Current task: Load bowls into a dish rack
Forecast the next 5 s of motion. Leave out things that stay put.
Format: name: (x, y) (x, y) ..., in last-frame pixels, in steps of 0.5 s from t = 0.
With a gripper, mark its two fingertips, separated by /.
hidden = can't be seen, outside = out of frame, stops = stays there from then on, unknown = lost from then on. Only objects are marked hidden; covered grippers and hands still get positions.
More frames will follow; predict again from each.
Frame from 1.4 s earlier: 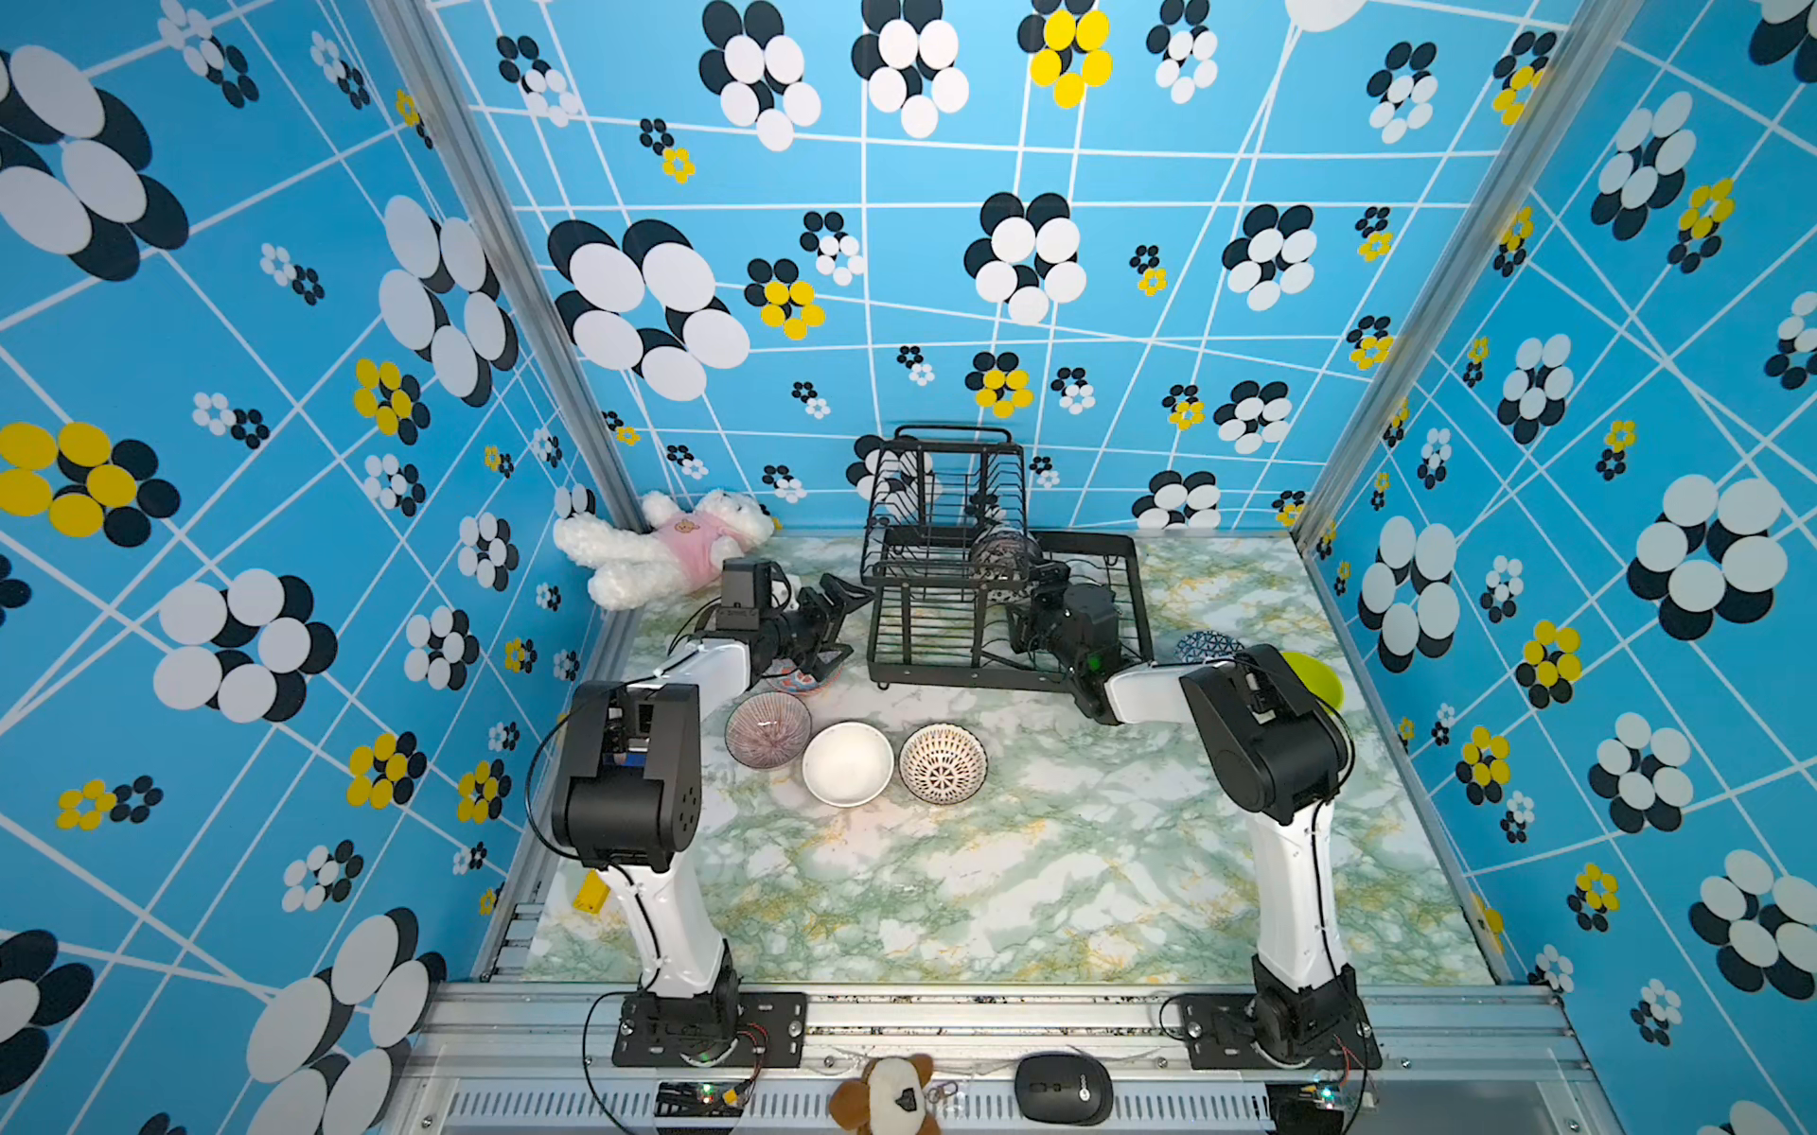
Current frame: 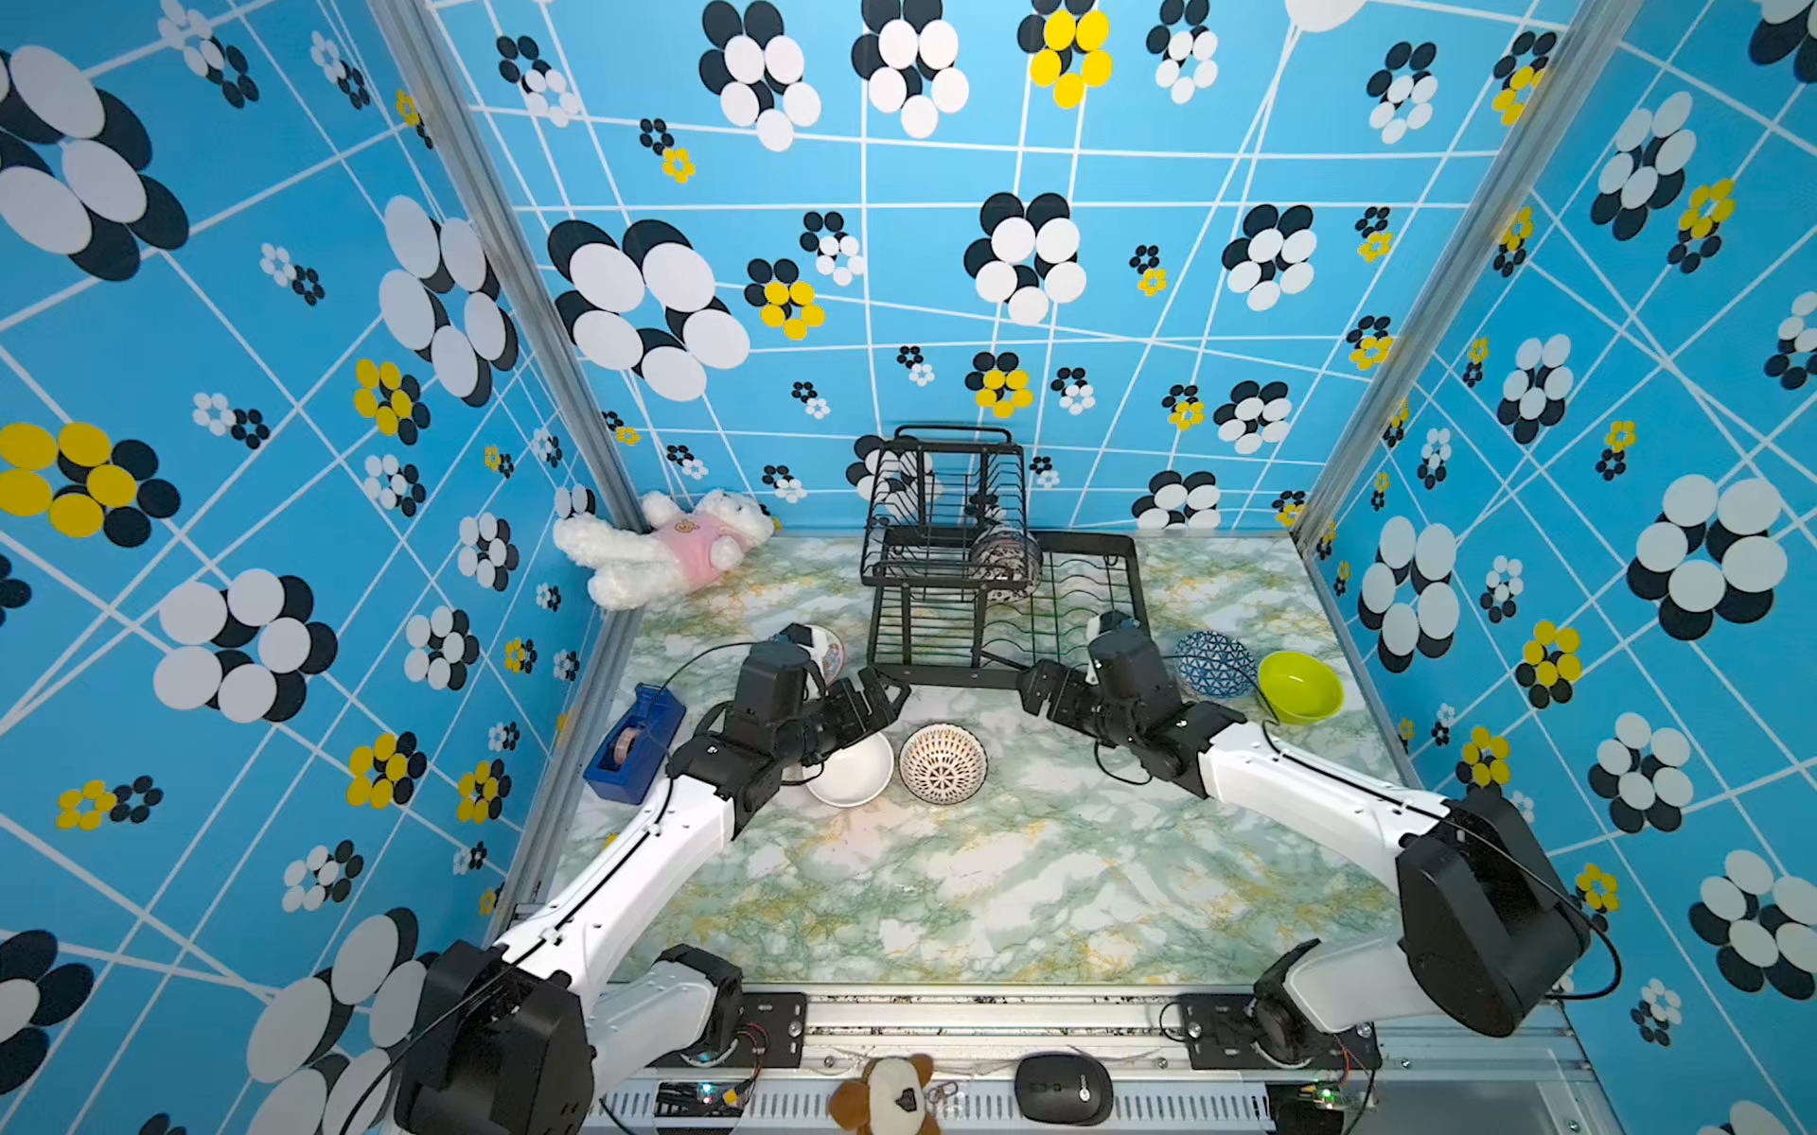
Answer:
white and brown lattice-patterned bowl: (943, 763) (943, 763) (943, 763) (952, 762) (974, 745) (989, 717) (990, 711) (988, 710) (1002, 707) (1018, 706) (1022, 708)
robot's left gripper: (855, 717)/(905, 686) (866, 749)/(920, 722) (868, 750)/(921, 723) (872, 749)/(925, 723) (891, 747)/(946, 725) (931, 744)/(974, 731) (954, 730)/(972, 724) (954, 725)/(957, 724) (956, 710)/(959, 709) (975, 710)/(979, 709) (984, 708)/(989, 708)
robot's right gripper: (1020, 676)/(1076, 698) (962, 749)/(1009, 752) (963, 757)/(991, 757) (974, 756)/(978, 756) (1009, 741)/(1015, 741) (1024, 710)/(1029, 710) (1023, 706)/(1028, 706) (1012, 709)/(1027, 712) (1035, 656)/(1070, 691) (1049, 637)/(1059, 702) (1050, 637)/(1046, 700)

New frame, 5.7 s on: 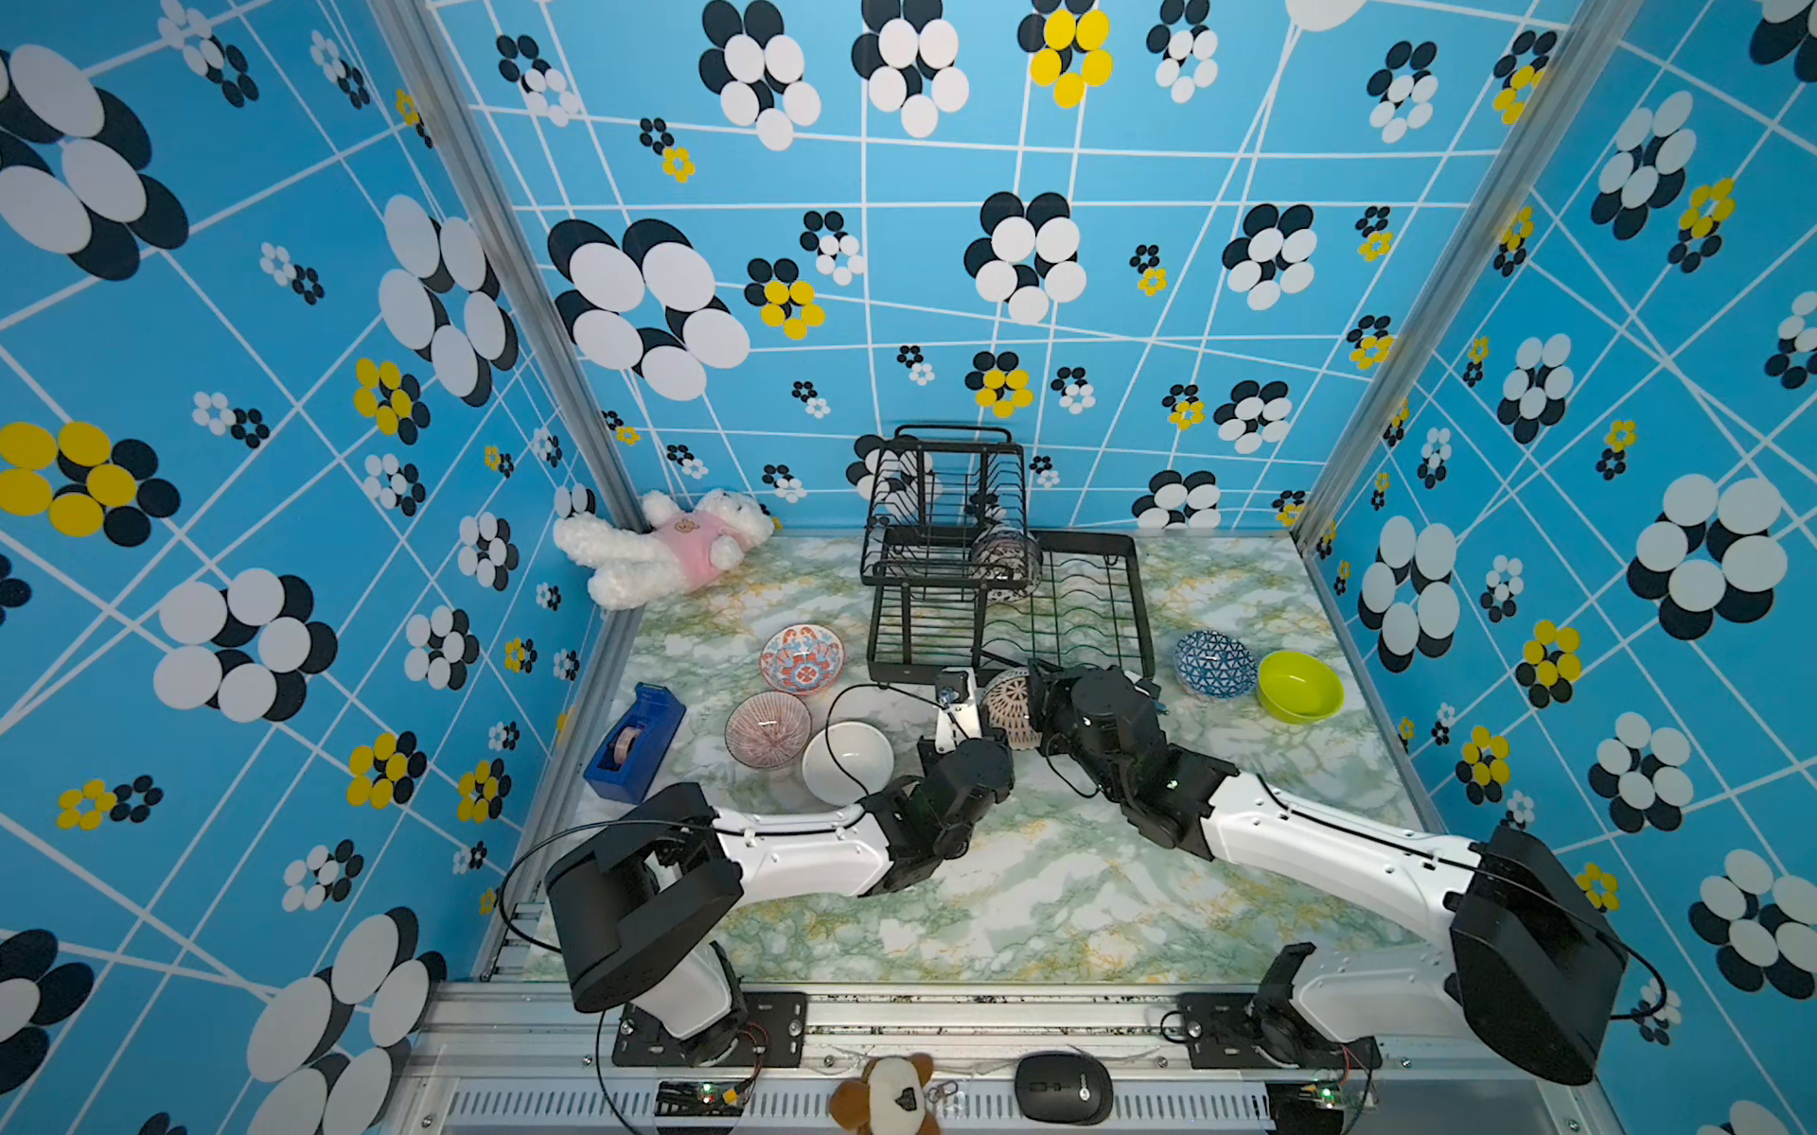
white and brown lattice-patterned bowl: (1022, 707) (1028, 683) (1044, 666) (1078, 657) (1090, 632) (1062, 600) (1027, 582) (1008, 577) stops
robot's left gripper: (983, 711)/(988, 711) (966, 706)/(1003, 707) (943, 710)/(1009, 713) (896, 704)/(973, 703) (778, 684)/(842, 653) (828, 668)/(865, 621) (848, 664)/(877, 615) stops
robot's right gripper: (1033, 660)/(1030, 672) (1035, 648)/(1033, 653) (1052, 638)/(1050, 642) (1088, 630)/(1088, 634) (1083, 605)/(1084, 608) (1047, 573)/(1047, 576) (1024, 559)/(1024, 562) (1010, 553)/(1010, 556) (994, 560)/(995, 563) stops

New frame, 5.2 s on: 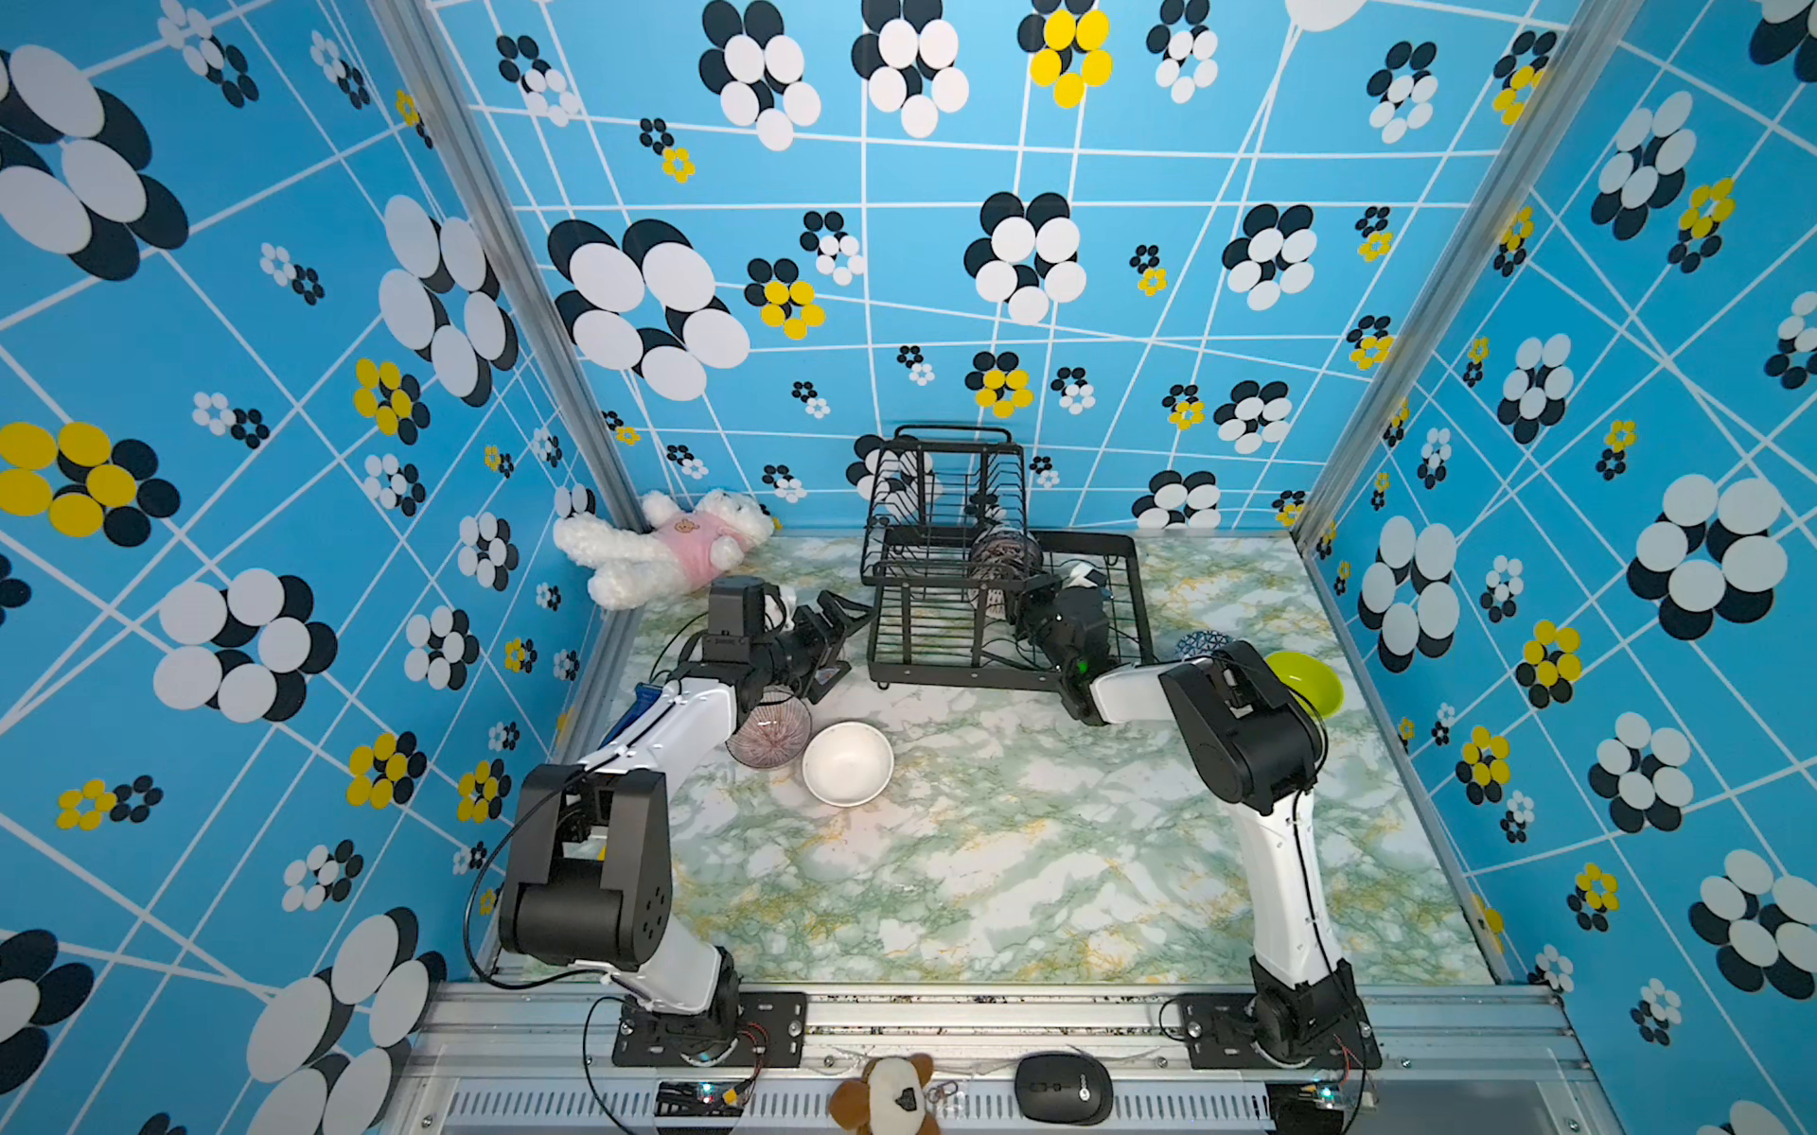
orange bowl with white interior: (846, 763) (846, 763) (846, 763) (846, 763) (846, 763) (846, 763) (846, 763) (846, 768) (882, 754) (930, 729) (969, 704)
robot's left gripper: (849, 665)/(874, 613) (849, 665)/(874, 613) (847, 665)/(872, 614) (820, 661)/(853, 613) (785, 743)/(835, 700) (784, 780)/(835, 738) (787, 771)/(838, 729) (789, 766)/(839, 724) (807, 763)/(858, 724) (869, 756)/(930, 735) (907, 734)/(955, 721)
robot's right gripper: (1005, 560)/(1004, 572) (1018, 557)/(1015, 578) (1039, 570)/(1038, 605) (1037, 603)/(1069, 642) (927, 701)/(992, 700) (882, 737)/(924, 731) (871, 758)/(895, 753) (883, 759)/(889, 757) (918, 745)/(922, 743) (970, 707)/(975, 706) (1012, 690)/(1017, 690)

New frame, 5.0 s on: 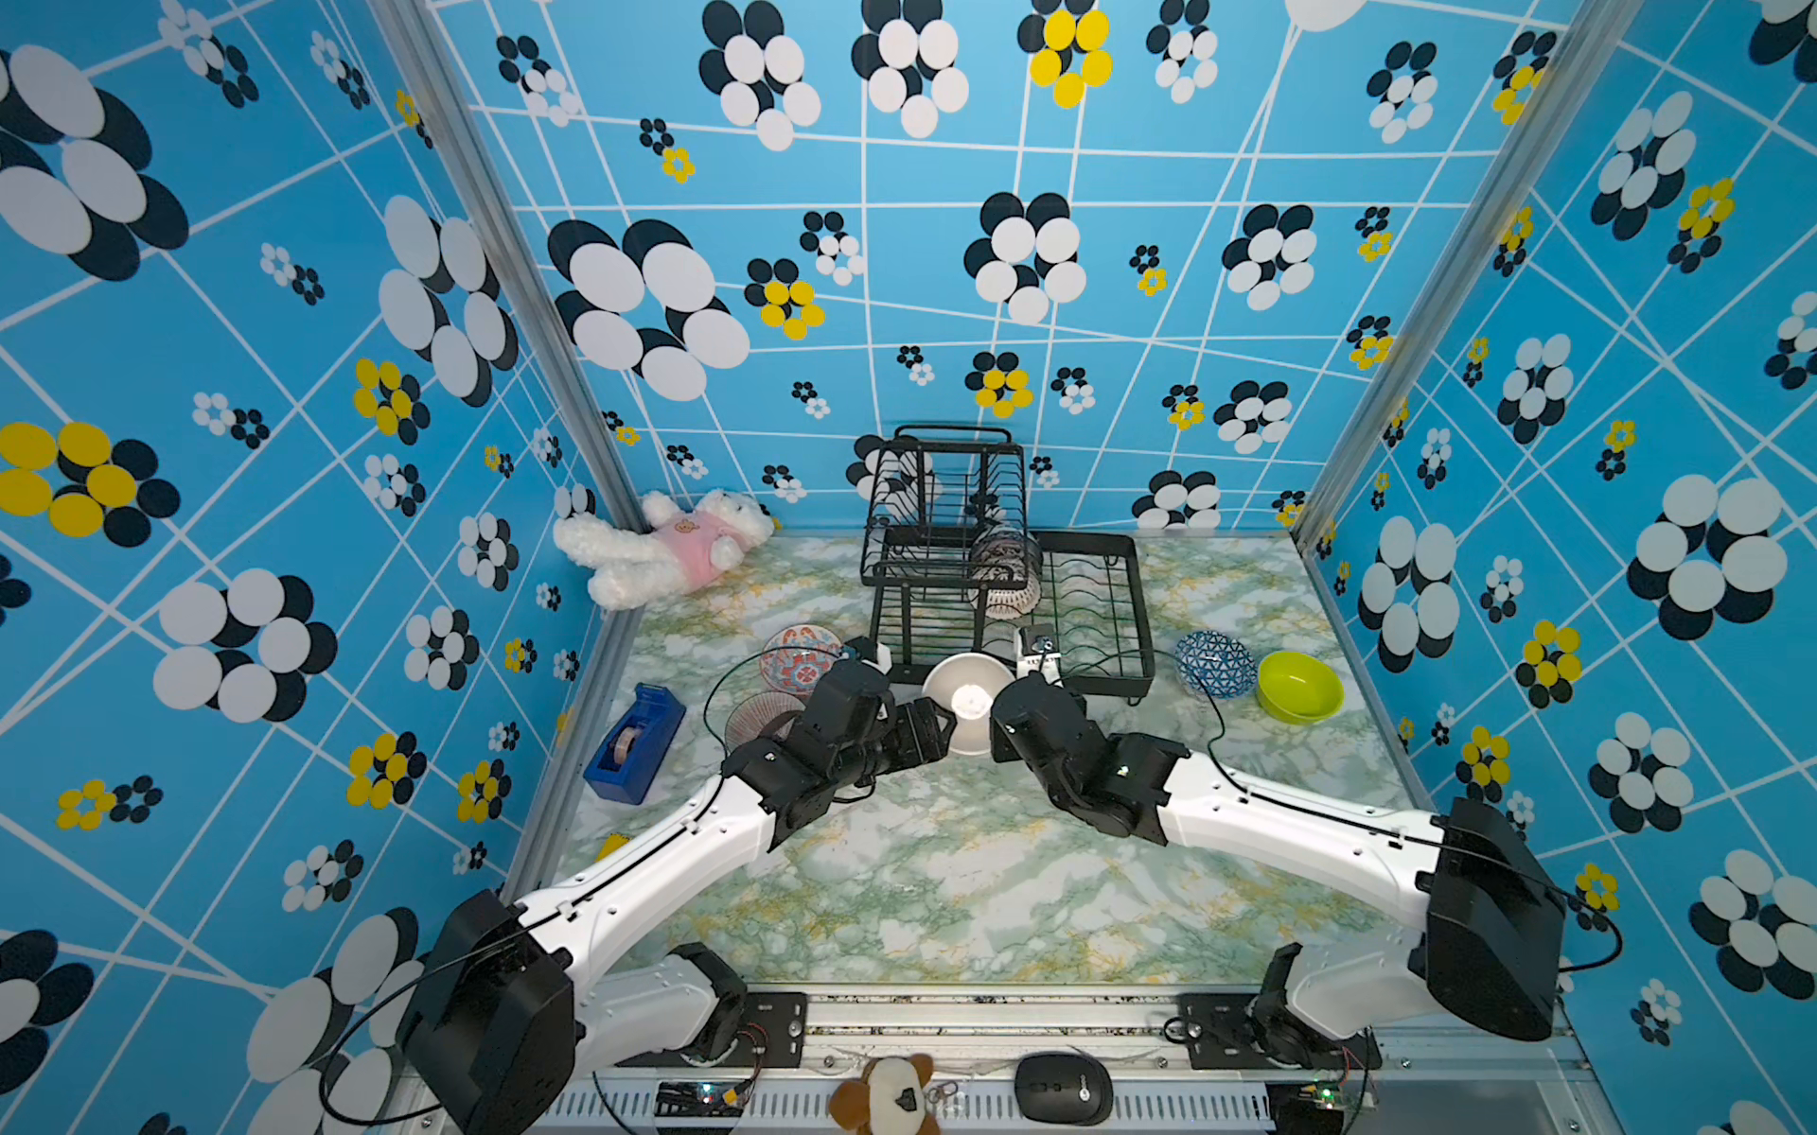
orange bowl with white interior: (968, 704) (983, 702) (990, 705) (994, 707) (1007, 712) (1037, 709) (1044, 699) (1052, 686) (1093, 647) (1123, 634) (1110, 635)
robot's left gripper: (905, 734)/(954, 721) (947, 731)/(974, 723) (960, 722)/(968, 720) (966, 718)/(971, 717) (966, 713)/(972, 712) (997, 703)/(1003, 703) (1013, 699)/(1020, 700) (1023, 687)/(1029, 687) (1008, 698)/(1070, 711) (995, 693)/(1072, 713) (949, 668)/(1028, 690)
robot's right gripper: (1010, 690)/(1014, 690) (1032, 692)/(1037, 691) (1030, 696)/(1034, 695) (1029, 683)/(1068, 693) (1084, 636)/(1111, 690) (1091, 629)/(1080, 694) (1075, 641)/(1067, 674) (1072, 644)/(1070, 649) (1112, 613)/(1109, 617) (1133, 603)/(1131, 606) (1101, 608)/(1101, 612)

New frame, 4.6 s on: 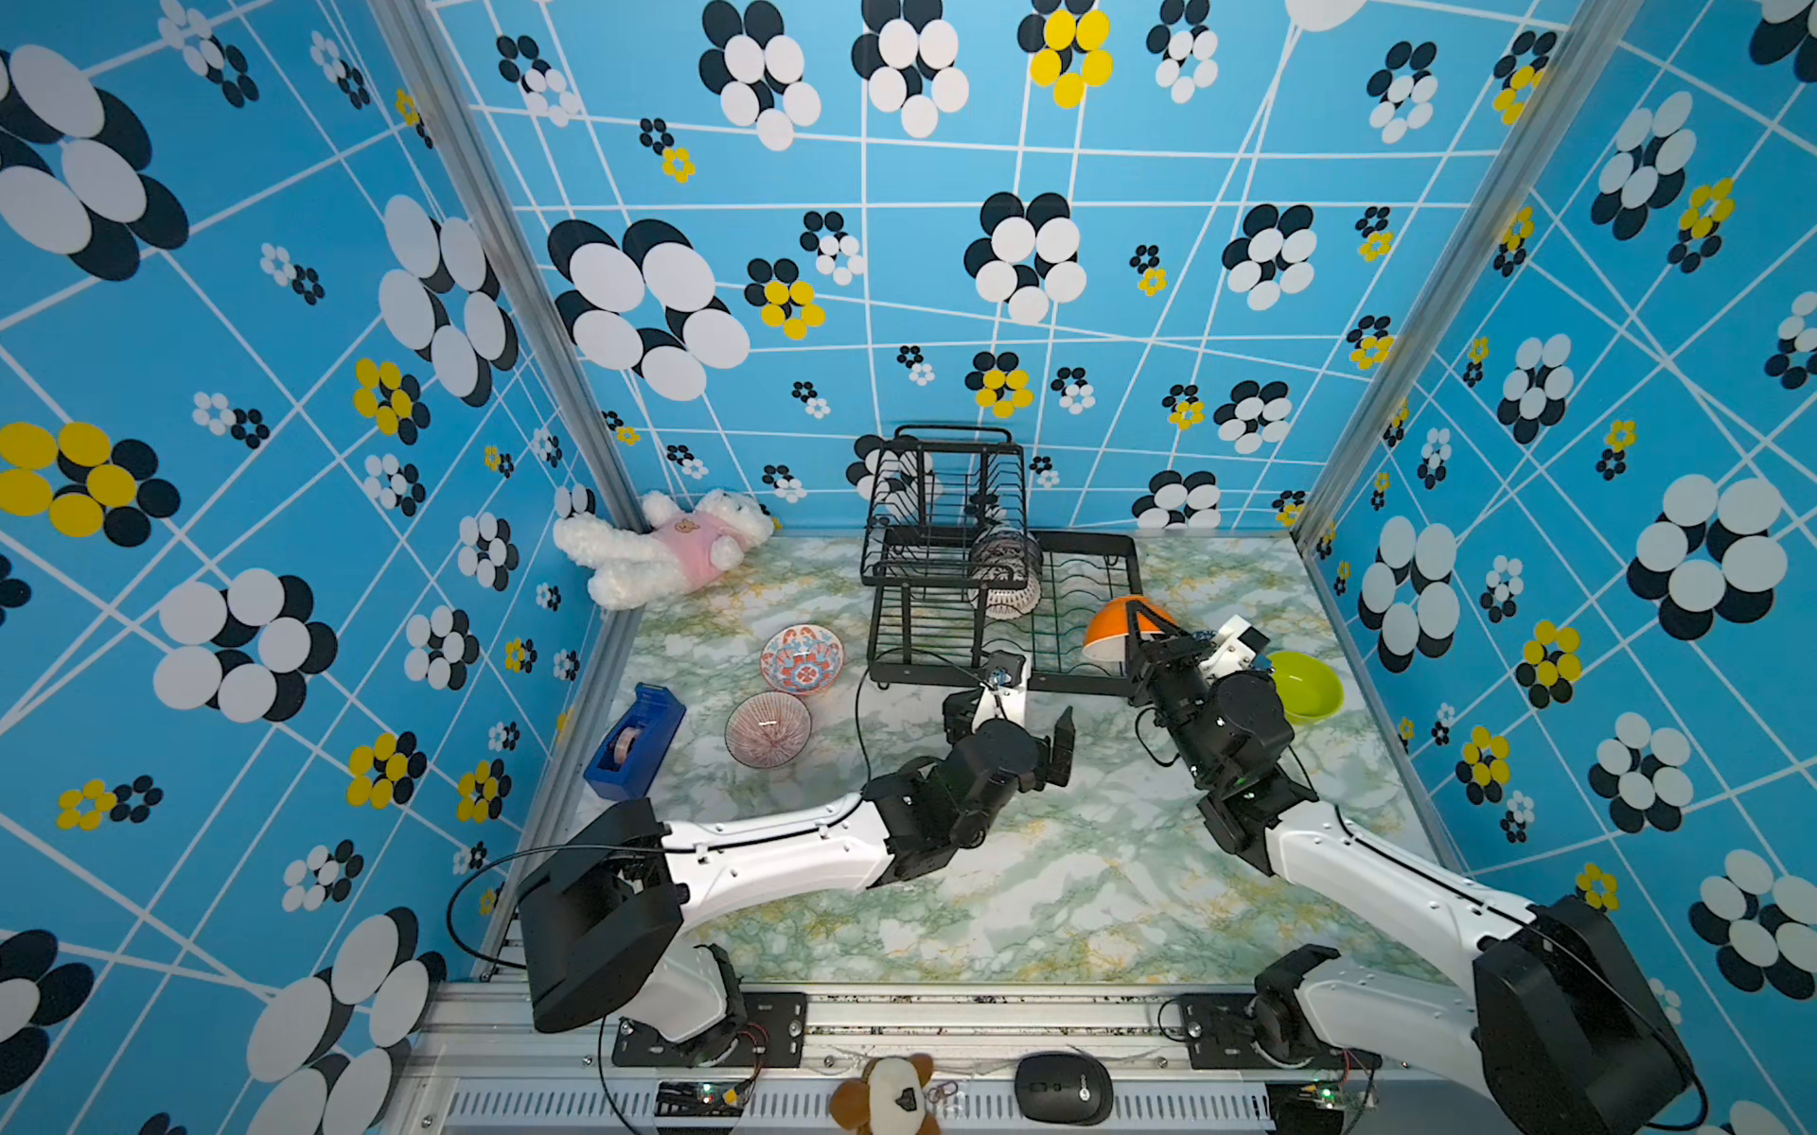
orange bowl with white interior: (1127, 633) (1107, 636) (1072, 615) (1030, 596) (1003, 591) (997, 598) stops
robot's left gripper: (992, 690)/(1069, 712) (938, 666)/(1017, 688) (862, 660)/(935, 664) (865, 675)/(932, 669) (863, 680)/(927, 669) (865, 679)/(927, 666) (868, 680)/(928, 665) (869, 681)/(929, 665) (869, 681)/(929, 665) (868, 682)/(928, 665) (881, 687)/(945, 676)
robot's right gripper: (1131, 603)/(1129, 607) (1097, 607)/(1097, 611) (1058, 570)/(1058, 574) (1026, 562)/(1025, 566) (996, 560)/(996, 563) (987, 572)/(987, 575) (994, 573)/(994, 577) (993, 574)/(992, 591) (1002, 567)/(1001, 597) (1019, 578)/(1021, 620) (1068, 582)/(1096, 631)

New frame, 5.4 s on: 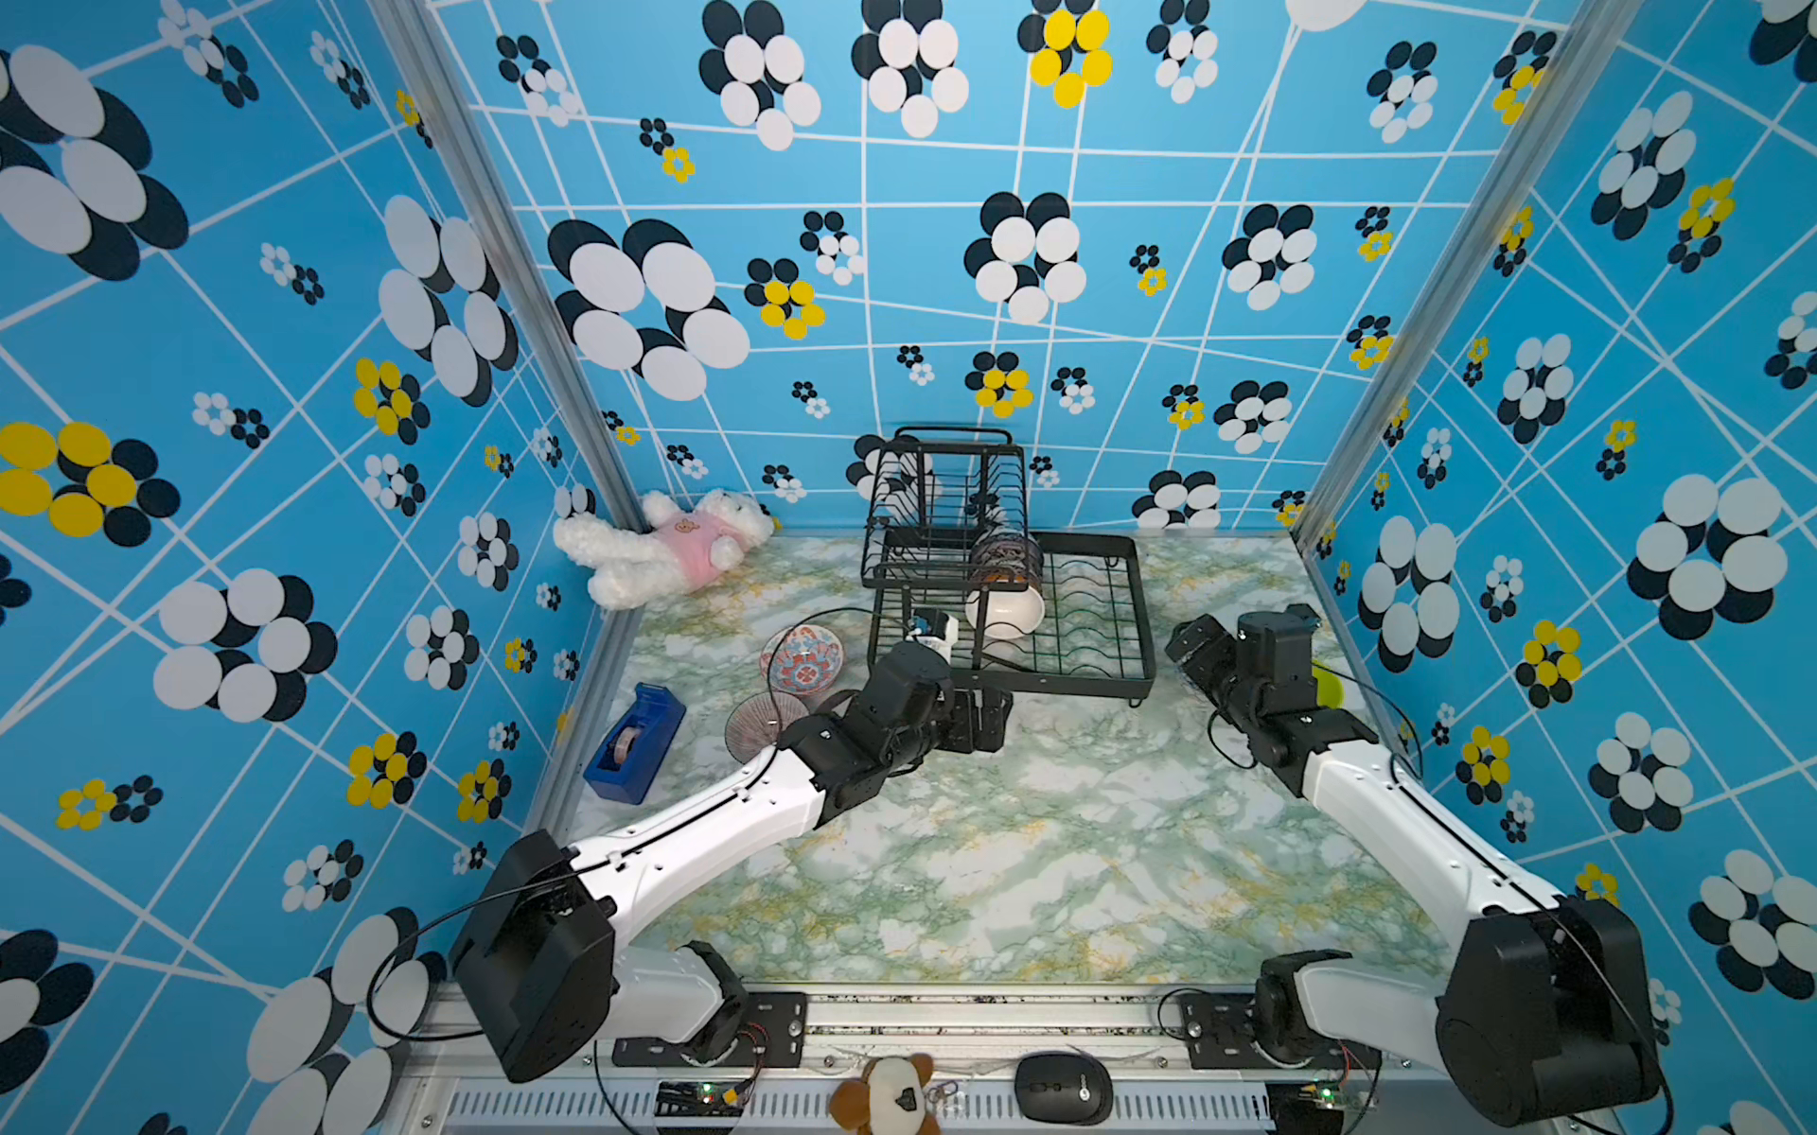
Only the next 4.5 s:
blue patterned bowl: (1212, 664) (1212, 664) (1212, 664) (1201, 664) (1218, 655) (1174, 654) (1113, 678) (1082, 692) stops
robot's left gripper: (941, 694)/(1011, 701) (1018, 705)/(1088, 722) (1019, 706)/(1089, 725) (1020, 705)/(1090, 724) (1033, 702)/(1103, 718) (1063, 697)/(1129, 704) (1067, 697)/(1109, 696) (1053, 692)/(1061, 691) (1040, 692)/(1049, 691) (1035, 700)/(1044, 701)
robot's right gripper: (1179, 629)/(1226, 678) (1218, 684)/(1258, 726) (1218, 676)/(1242, 701) (1224, 687)/(1227, 690) (1240, 676)/(1244, 680) (1194, 658)/(1199, 661) (1145, 680)/(1150, 682) (1114, 692)/(1119, 693) (1111, 668)/(1141, 692) (1157, 617)/(1157, 681)

